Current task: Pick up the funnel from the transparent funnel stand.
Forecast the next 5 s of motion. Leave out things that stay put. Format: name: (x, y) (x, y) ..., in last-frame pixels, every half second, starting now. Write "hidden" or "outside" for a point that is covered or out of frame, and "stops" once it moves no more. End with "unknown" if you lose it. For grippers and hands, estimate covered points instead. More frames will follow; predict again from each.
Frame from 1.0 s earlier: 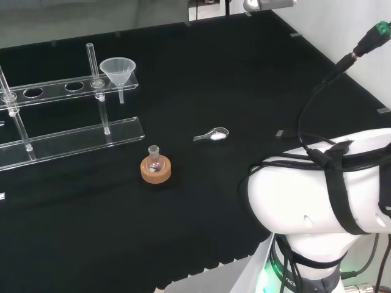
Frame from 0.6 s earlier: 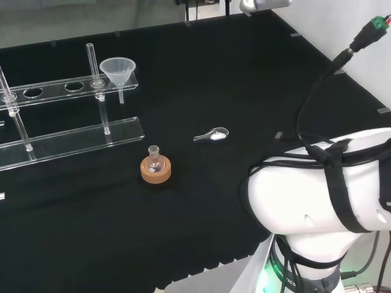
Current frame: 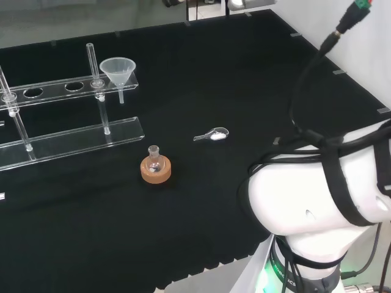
robot's hand: outside outside outside outside (129, 13) (124, 30) (114, 39) (113, 47) (112, 51) (110, 59) (109, 64)

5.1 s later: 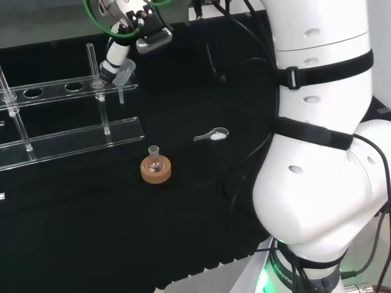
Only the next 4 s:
translucent plastic funnel: (119, 73) (119, 73) (119, 73) (119, 73) (119, 73) (119, 73) (119, 72) (117, 67) (114, 56)
robot's hand: (110, 65) (113, 66) (113, 69) (114, 69) (122, 75) (126, 74) (127, 75) (125, 71) (123, 61)

